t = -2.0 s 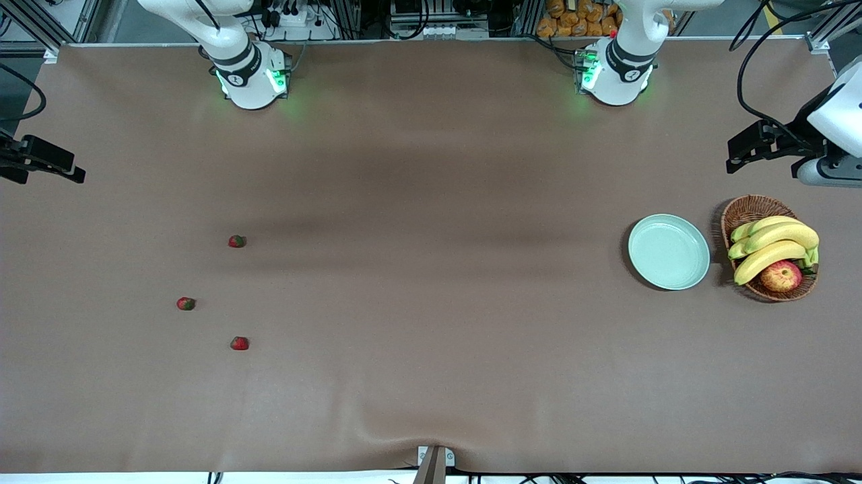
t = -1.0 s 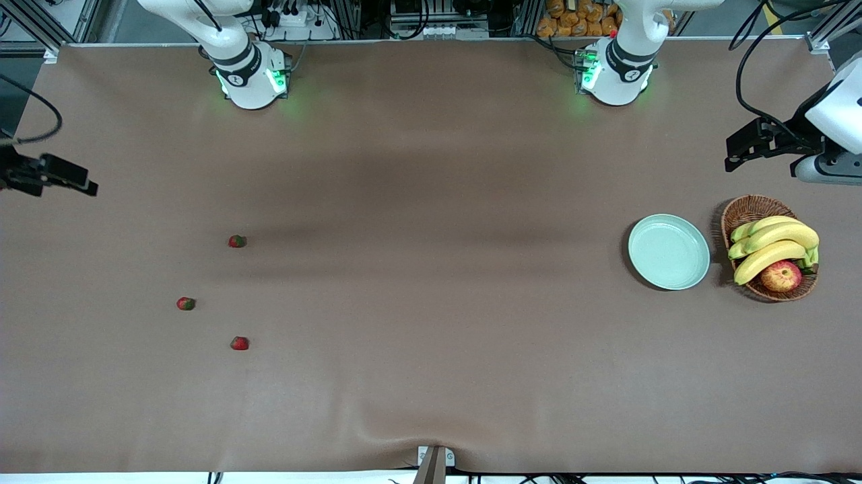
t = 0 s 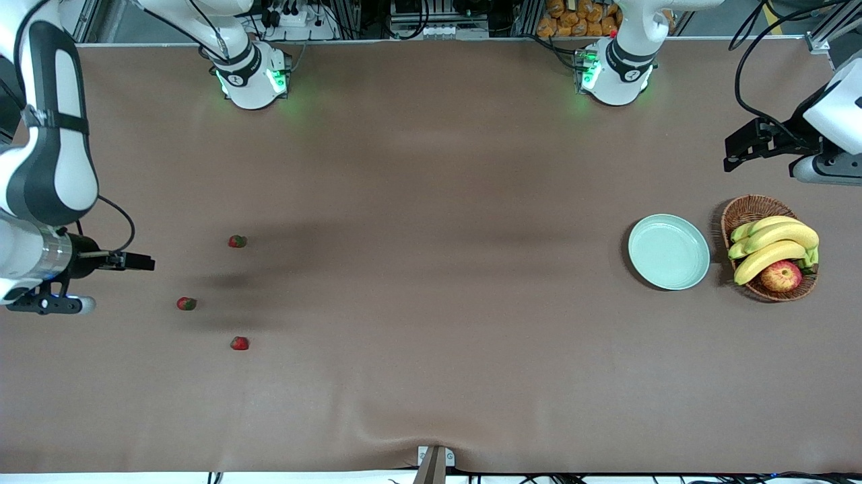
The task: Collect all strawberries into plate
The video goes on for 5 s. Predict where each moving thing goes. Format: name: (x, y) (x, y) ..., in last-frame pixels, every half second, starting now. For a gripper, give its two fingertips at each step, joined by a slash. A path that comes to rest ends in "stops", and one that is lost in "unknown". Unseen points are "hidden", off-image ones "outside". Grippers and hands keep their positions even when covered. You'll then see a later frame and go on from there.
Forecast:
robot's right gripper: (110, 264)/(151, 266) (125, 281)/(164, 283) (140, 293)/(177, 295) (151, 297)/(185, 298) (159, 299)/(188, 300) (169, 302)/(193, 302) (176, 302)/(191, 302) (177, 300)/(191, 300) (176, 288)/(191, 289) (230, 269)/(244, 272) (311, 243)/(325, 250)

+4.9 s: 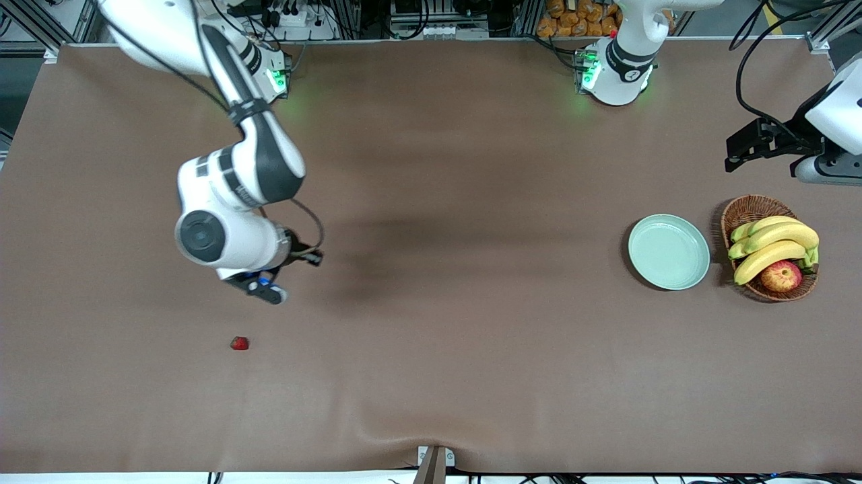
robot's left gripper: (729, 168)/(789, 172) (729, 168)/(789, 172) (729, 168)/(789, 172) (729, 168)/(789, 172) (728, 169)/(788, 173) (728, 169)/(788, 173) (727, 169)/(787, 173) (727, 169)/(787, 173) (727, 169)/(787, 173) (708, 173)/(766, 178) (643, 186)/(692, 187)
robot's right gripper: (301, 247)/(316, 253) (355, 225)/(368, 233) (401, 208)/(414, 217) (445, 204)/(456, 213) (462, 206)/(471, 215) (464, 208)/(474, 217) (464, 211)/(473, 220) (462, 210)/(480, 226) (452, 206)/(475, 229) (427, 226)/(453, 252) (365, 252)/(398, 275)

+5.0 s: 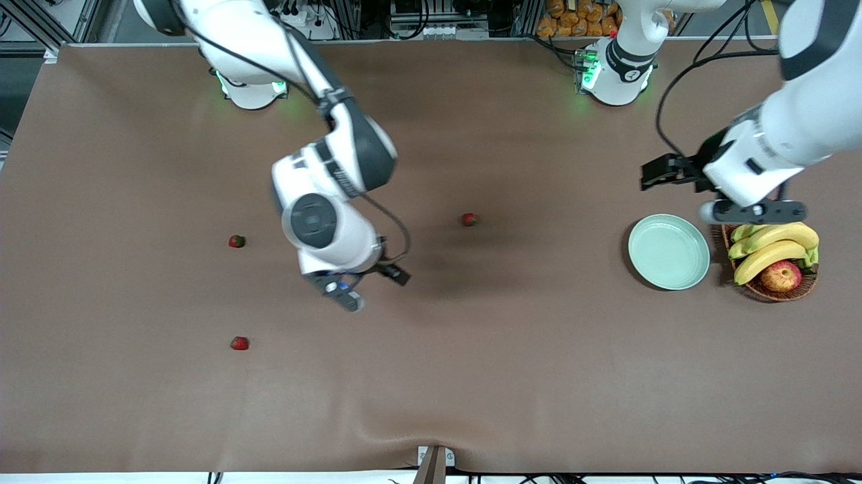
robot's left gripper: (642, 187)/(691, 187) (525, 191)/(572, 188) (453, 185)/(493, 184) (444, 209)/(480, 206) (447, 226)/(481, 221) (452, 226)/(485, 222) (454, 226)/(479, 223) (454, 226)/(478, 223) (460, 226)/(471, 223) (463, 225)/(474, 222) (500, 238)/(511, 232)
robot's right gripper: (364, 253)/(397, 275) (267, 280)/(305, 295) (210, 302)/(251, 309) (214, 318)/(252, 320) (202, 334)/(235, 334) (217, 339)/(243, 340) (225, 342)/(248, 343) (227, 344)/(245, 345) (232, 345)/(245, 345) (234, 342)/(247, 342) (247, 329)/(259, 331)

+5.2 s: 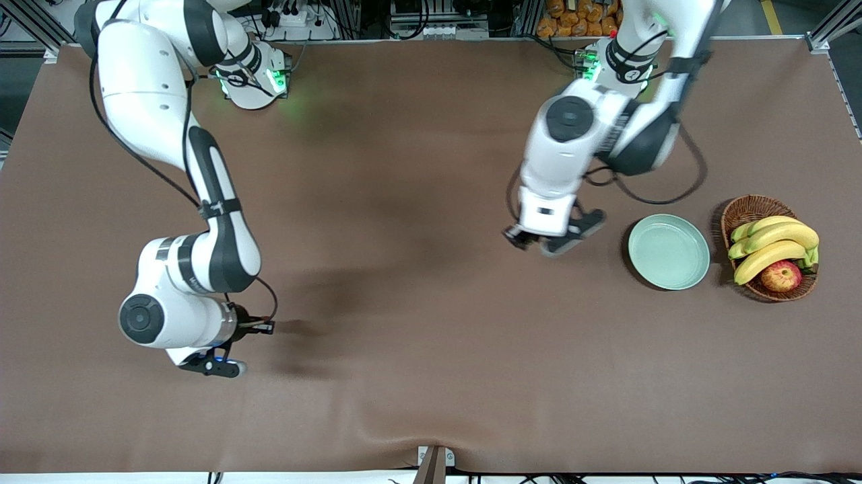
red strawberry: hidden (616, 263) (666, 257) (667, 250) (666, 246) (667, 250) (667, 250) (667, 250) hidden hidden (667, 250)
robot's left gripper: (525, 249)/(537, 241) (616, 277)/(625, 267) (669, 269)/(678, 259) (681, 254)/(691, 246) (664, 255)/(674, 249) (663, 258)/(675, 252) (665, 265)/(696, 248) (685, 258)/(719, 240) (648, 252)/(686, 237) (604, 245)/(643, 235) (554, 227)/(594, 224)
robot's right gripper: (258, 323)/(270, 325) (316, 299)/(329, 303) (387, 264)/(398, 271) (442, 235)/(452, 242) (452, 229)/(462, 235) (446, 231)/(456, 237) (442, 233)/(451, 240) (440, 234)/(450, 241) (435, 231)/(454, 243) (426, 229)/(454, 250) (384, 242)/(418, 264)

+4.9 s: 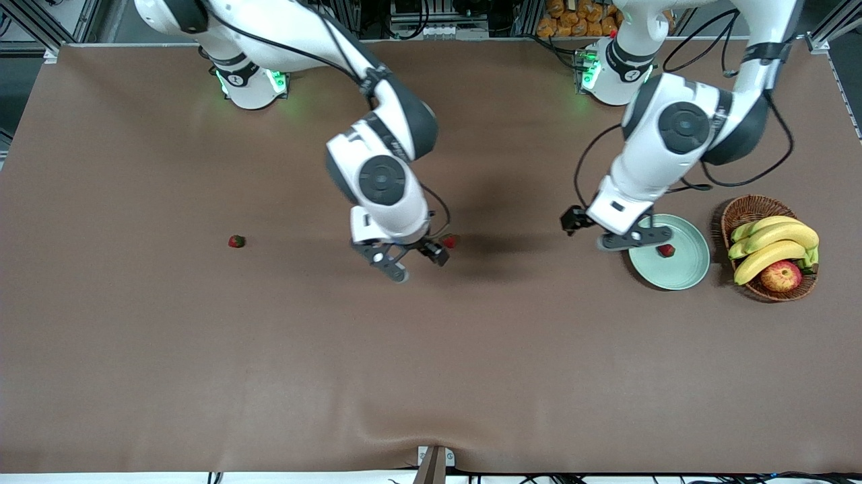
robot's left gripper: (569, 233)/(610, 228) (509, 215)/(548, 213) (456, 215)/(493, 215) (440, 224)/(476, 224) (434, 238)/(468, 237) (432, 241)/(466, 240) (438, 241)/(460, 241) (443, 242)/(455, 242) (444, 246)/(456, 244) (466, 247)/(478, 243) (527, 265)/(539, 258)
robot's right gripper: (402, 235)/(434, 258) (320, 249)/(358, 268) (227, 255)/(271, 267) (160, 255)/(204, 261) (167, 253)/(208, 256) (191, 244)/(228, 246) (203, 239)/(237, 241) (211, 242)/(240, 244) (213, 239)/(237, 241) (221, 238)/(242, 239) (228, 238)/(239, 239)

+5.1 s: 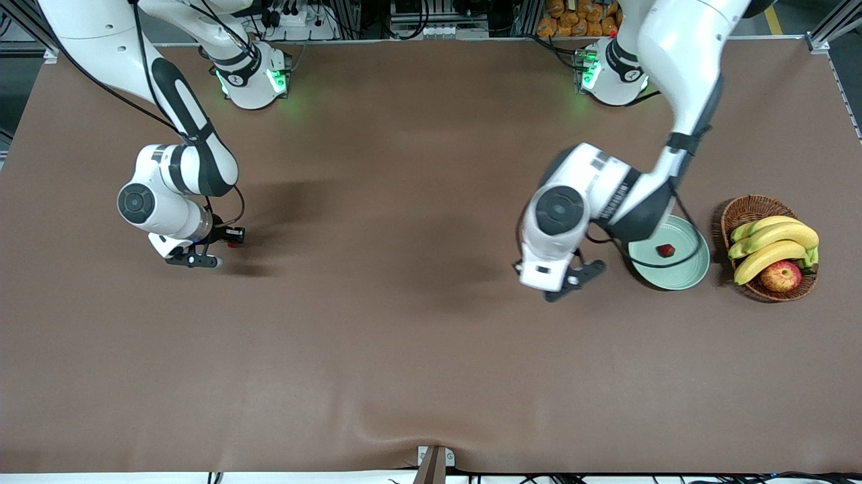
red strawberry: (237, 242) (234, 243) (224, 249) (266, 242) (329, 221) (374, 215) (417, 210) (444, 207) (443, 209) (443, 210) hidden
robot's left gripper: (538, 267)/(550, 260) (600, 271)/(611, 263) (650, 265)/(662, 259) (683, 260)/(695, 255) (682, 262)/(693, 258) (674, 265)/(699, 256) (674, 270)/(711, 258) (641, 269)/(681, 261) (594, 264)/(636, 261) (566, 255)/(610, 256) (551, 246)/(597, 247)
robot's right gripper: (228, 238)/(239, 239) (227, 240)/(239, 240) (218, 244)/(230, 244) (258, 237)/(271, 239) (322, 216)/(335, 220) (383, 202)/(395, 207) (424, 205)/(435, 210) (439, 202)/(449, 208) (439, 206)/(449, 211) (434, 203)/(457, 215) (420, 204)/(451, 223)

